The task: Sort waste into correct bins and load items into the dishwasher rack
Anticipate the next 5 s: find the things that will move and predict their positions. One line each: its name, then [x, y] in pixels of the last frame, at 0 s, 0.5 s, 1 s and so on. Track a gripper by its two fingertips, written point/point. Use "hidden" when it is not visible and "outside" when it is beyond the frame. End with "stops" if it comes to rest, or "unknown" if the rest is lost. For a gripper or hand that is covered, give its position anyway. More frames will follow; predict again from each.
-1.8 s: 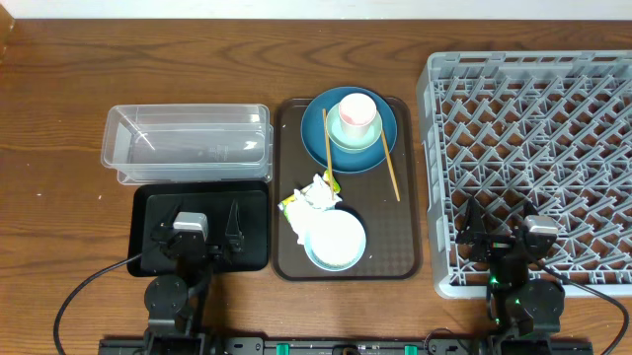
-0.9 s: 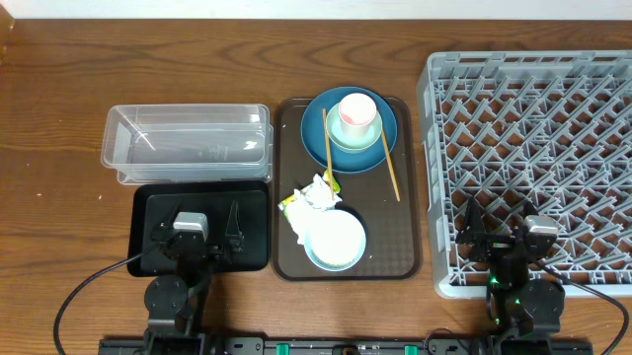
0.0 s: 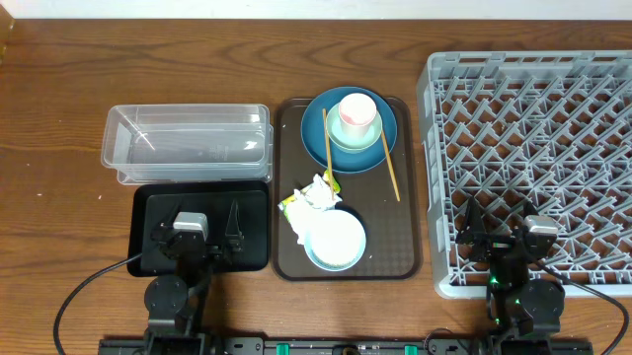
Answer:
left gripper: [179, 203]/[235, 200] [179, 203]/[235, 200] [179, 203]/[235, 200] [208, 220]/[240, 231] [237, 237]/[246, 263] [267, 254]/[251, 294] [290, 243]/[278, 272] [320, 233]/[311, 256] [348, 232]/[358, 255] [350, 230]/[374, 247] [348, 226]/[371, 237]

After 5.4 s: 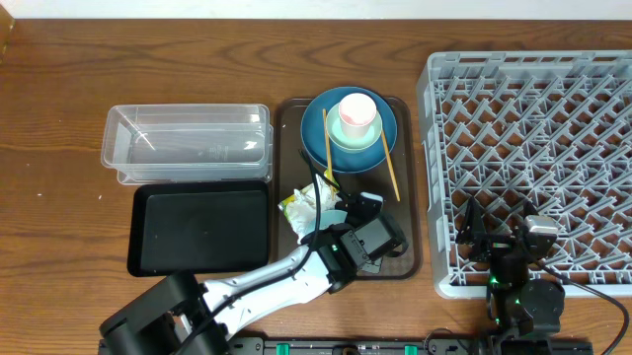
light blue bowl: [335, 241] [335, 241] [335, 241] [335, 241] [335, 241] [334, 239] [329, 237] [310, 236] [290, 235] [248, 218] [227, 214]
white rice: hidden hidden hidden hidden hidden hidden hidden hidden hidden [237, 217] [222, 221]
left gripper: [347, 223]/[368, 227] [346, 221]/[362, 215] [346, 220]/[361, 214] [347, 220]/[357, 213] [348, 219]/[355, 213] [348, 217]/[354, 212] [343, 215]/[349, 210] [325, 213]/[331, 209] [308, 211]/[314, 208] [267, 204]/[273, 203] [233, 204]/[239, 201]

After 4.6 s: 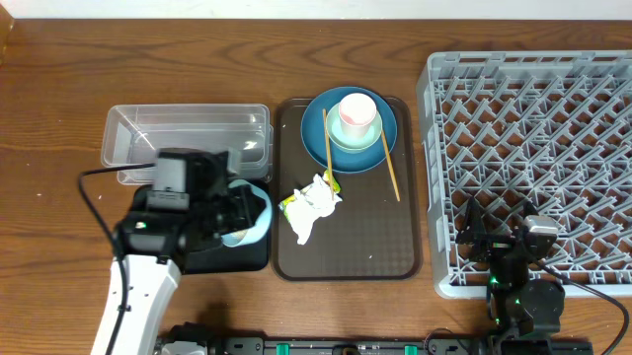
light blue bowl: [240, 213] [224, 214] [205, 205] [214, 213] [217, 209] [219, 205] [218, 206] [216, 201] [218, 202] [201, 201] [177, 201]
white rice: [237, 217] [218, 222] [191, 237] [198, 241] [201, 241] stops
left gripper: [259, 203]/[265, 202] [227, 204]/[232, 200] [200, 195]/[205, 189] [209, 203]/[213, 197] [210, 200]/[214, 194] [209, 198]/[212, 192] [209, 200]/[213, 194] [208, 196]/[211, 190] [208, 196]/[212, 190] [198, 195]/[202, 189] [184, 194]/[190, 188]

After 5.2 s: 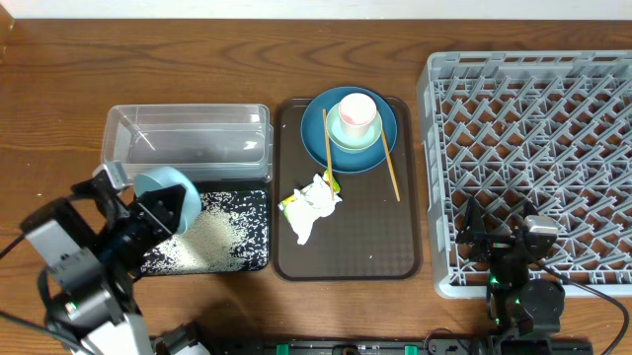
light blue bowl: [168, 200] [223, 206] [278, 212] [338, 226] [372, 246] [385, 251] [382, 247] stops
left gripper: [179, 193]/[185, 187] [236, 203]/[242, 200] [293, 213]/[299, 212] [354, 231]/[360, 233] [371, 243]/[370, 241] [355, 237]/[351, 235] [336, 220]/[348, 232] [319, 204]/[344, 227] [313, 193]/[343, 218] [311, 189]/[340, 213] [312, 191]/[336, 209]

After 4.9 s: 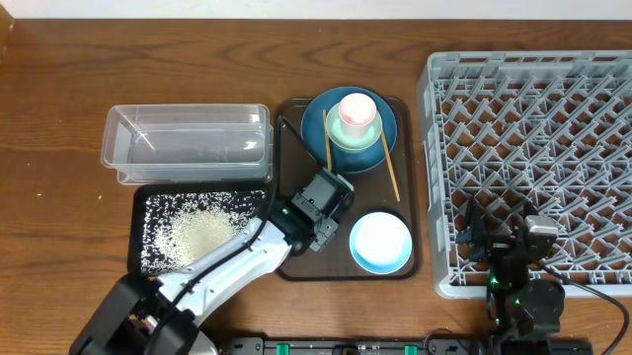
crumpled white napkin: hidden hidden [320, 202] [320, 198] [290, 168] [229, 131] hidden [238, 146] stops
left gripper: [310, 189]/[338, 211] [320, 197]/[327, 203] [320, 196]/[326, 202] [316, 192]/[322, 197] [287, 168]/[293, 171] [223, 136]/[231, 137] [210, 135]/[223, 137] [232, 142]/[253, 145] [267, 158]/[288, 171] [302, 178]/[319, 203] [303, 182]/[318, 206]

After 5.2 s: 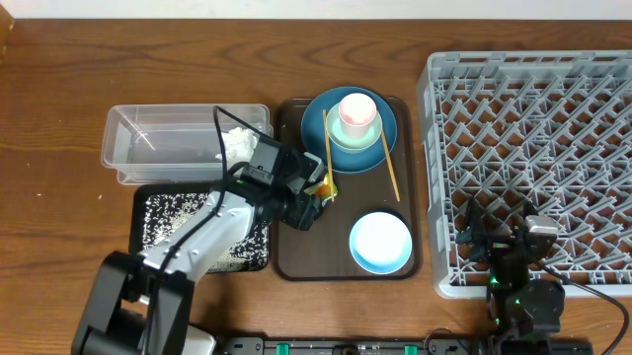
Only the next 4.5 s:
left gripper: [303, 183]/[318, 208] [303, 186]/[324, 211] [303, 188]/[320, 209] [307, 195]/[313, 202] [308, 195]/[313, 201] [302, 186]/[308, 192] [289, 171]/[295, 176] [271, 164]/[286, 162] [253, 157]/[276, 149] [235, 150]/[267, 136]

